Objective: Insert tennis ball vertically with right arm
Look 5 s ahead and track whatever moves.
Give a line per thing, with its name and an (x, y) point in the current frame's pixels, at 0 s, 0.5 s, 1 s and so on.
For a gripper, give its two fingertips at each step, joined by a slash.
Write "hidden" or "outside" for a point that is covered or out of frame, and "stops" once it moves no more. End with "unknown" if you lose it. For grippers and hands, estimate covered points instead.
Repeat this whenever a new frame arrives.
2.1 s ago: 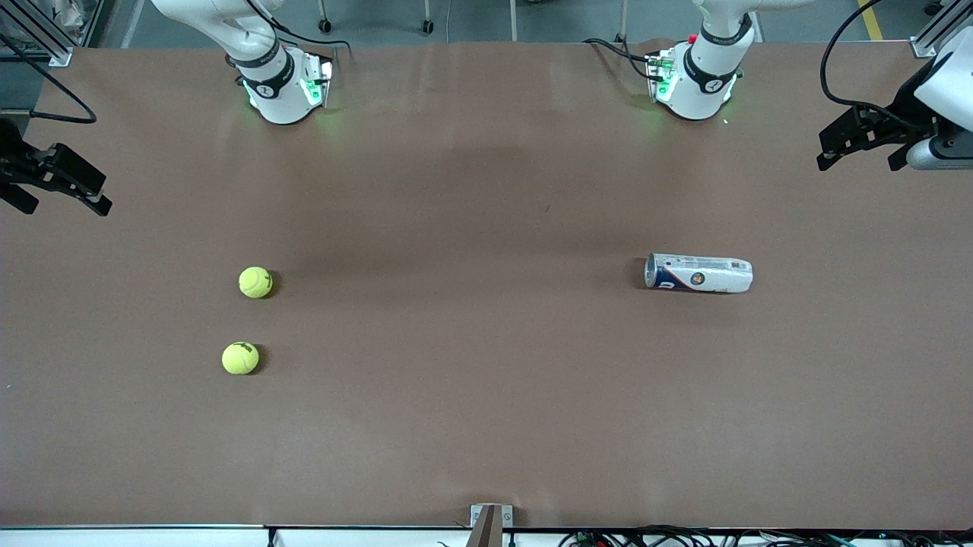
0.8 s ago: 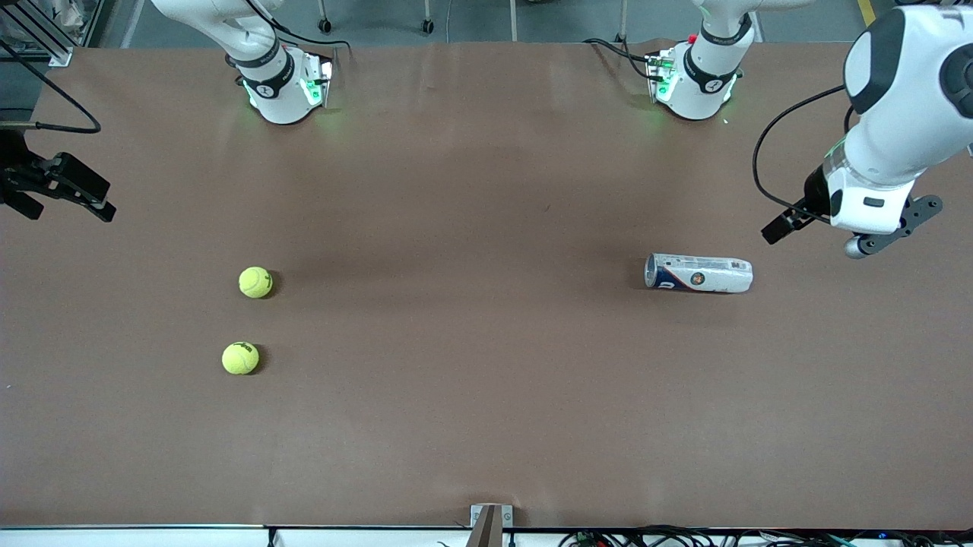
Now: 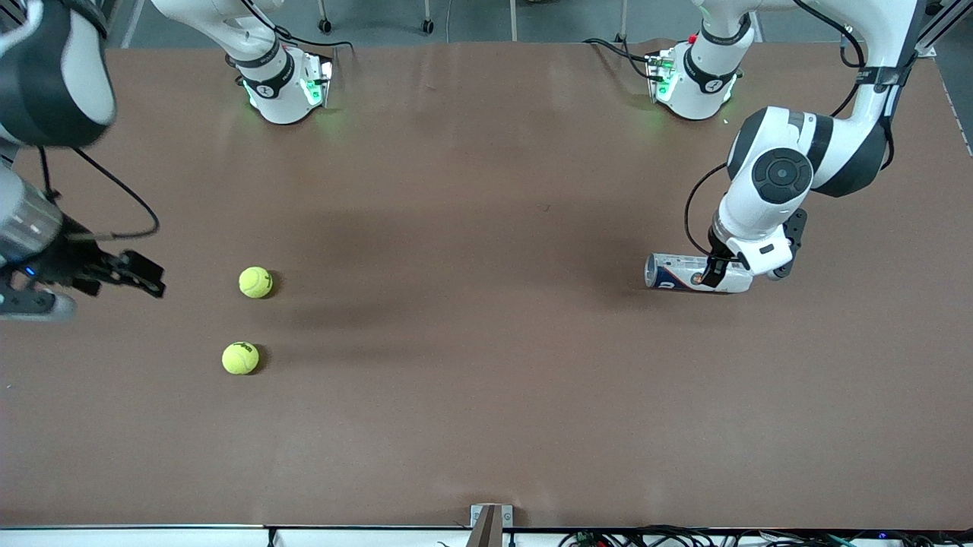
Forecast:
robot's left gripper: (707, 277)/(719, 238) (705, 291)/(710, 252) (704, 293)/(708, 255) (695, 293)/(698, 256) (693, 295)/(697, 258) (690, 286)/(695, 250) (698, 283)/(702, 246) stops
robot's right gripper: (102, 292)/(162, 294) (150, 315)/(203, 316) (182, 318)/(230, 319) (202, 323)/(246, 324) (207, 334)/(251, 335) (212, 342)/(253, 343) (218, 348)/(258, 349) (220, 355)/(260, 356) (216, 355)/(255, 355) (220, 357)/(253, 357) (222, 363)/(250, 363)

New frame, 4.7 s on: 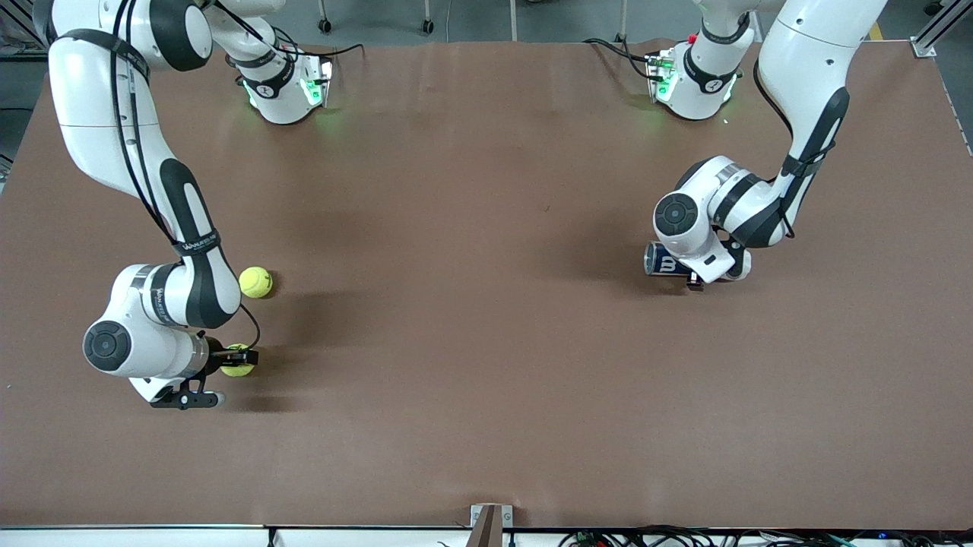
white tennis ball can: (698, 263) (697, 265) (668, 286) (592, 294) (514, 293) (484, 275) (478, 260) stops
yellow tennis ball: (237, 360) (237, 360) (211, 326) (215, 291) (274, 273) (335, 257) (395, 244) (429, 237) (438, 236) (448, 235) (458, 238)
robot's left gripper: (700, 277)/(702, 250) (700, 279)/(703, 253) (674, 304)/(675, 278) (595, 313)/(597, 285) (510, 316)/(513, 288) (476, 297)/(483, 271) (465, 279)/(473, 254) stops
robot's right gripper: (221, 360)/(252, 359) (223, 364)/(251, 363) (194, 333)/(226, 331) (194, 289)/(229, 283) (258, 274)/(294, 272) (322, 253)/(355, 255) (387, 241)/(419, 248) (425, 220)/(456, 227) (431, 217)/(463, 224) (435, 222)/(466, 229) (430, 224)/(473, 234)

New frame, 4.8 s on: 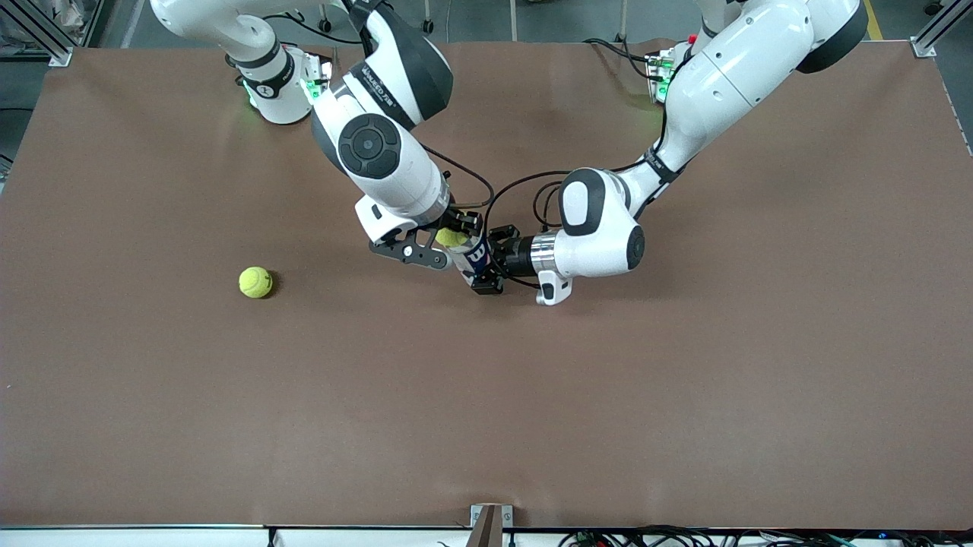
yellow tennis ball: (453, 234) (464, 243) (475, 252) (478, 252) (480, 248) stops
robot's right gripper: (435, 224)/(468, 231) (418, 229)/(464, 240) (314, 246)/(365, 253) (207, 279)/(253, 279) (210, 282)/(252, 280) (222, 278)/(262, 276) (228, 278)/(268, 276) (232, 279)/(271, 278) (237, 281)/(273, 279) (243, 281)/(270, 279) (243, 271)/(271, 268)

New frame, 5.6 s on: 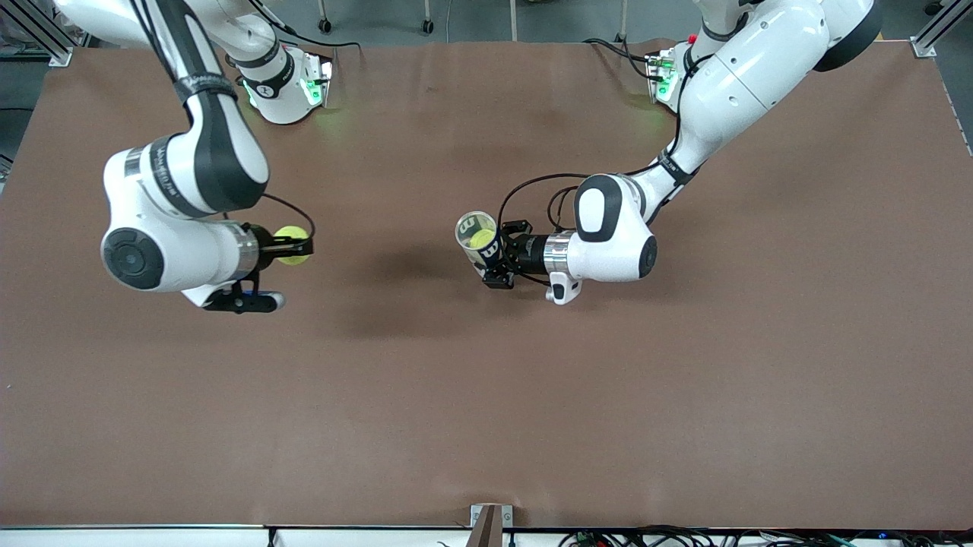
yellow tennis ball: (292, 245) (374, 215) (429, 200) (459, 208) (480, 214) (480, 216) (482, 221) (483, 226) (483, 229) stops
robot's right gripper: (277, 243)/(308, 243) (368, 205)/(400, 211) (416, 191)/(446, 201) (450, 203)/(478, 216) (465, 207)/(493, 221) (464, 208)/(492, 222) (456, 206)/(495, 226) (447, 212)/(487, 233) (367, 217)/(412, 234) (223, 206)/(277, 210) (96, 205)/(151, 204)

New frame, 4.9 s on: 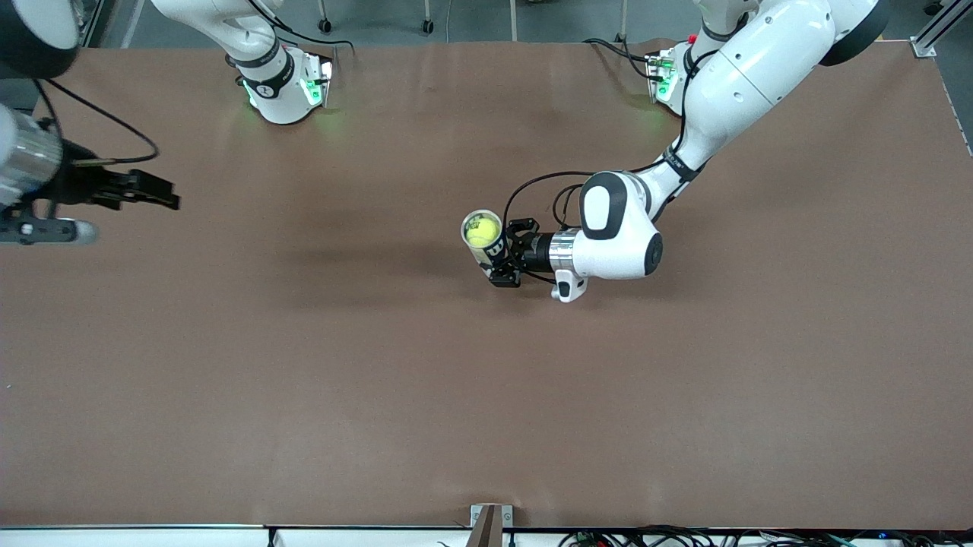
yellow tennis ball: (482, 232) (488, 245) (493, 246) (496, 248) (491, 243) (491, 243) (490, 243) (496, 242) stops
robot's left gripper: (480, 268)/(489, 240) (480, 268)/(490, 239) (485, 268)/(495, 239) (486, 269)/(495, 240) (480, 265)/(489, 235) (479, 264)/(488, 235) (482, 269)/(493, 233) (491, 269)/(501, 234) (511, 272)/(521, 237) (538, 277)/(553, 245) (618, 310)/(642, 285)
robot's right gripper: (119, 204)/(174, 203) (52, 217)/(111, 217) outside/(67, 221) stops

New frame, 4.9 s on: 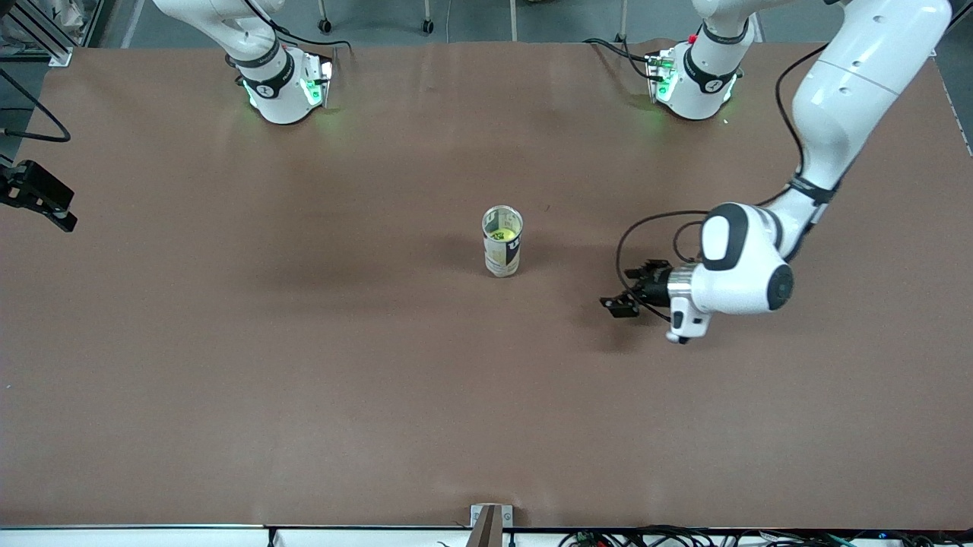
robot's left gripper: (604, 303)/(626, 277) (692, 329)/(727, 308) (808, 322)/(852, 308) (810, 273)/(866, 270) (837, 236)/(897, 234) (837, 208)/(898, 206) (839, 177)/(900, 175) (840, 162)/(901, 161) (842, 175)/(906, 174) stops

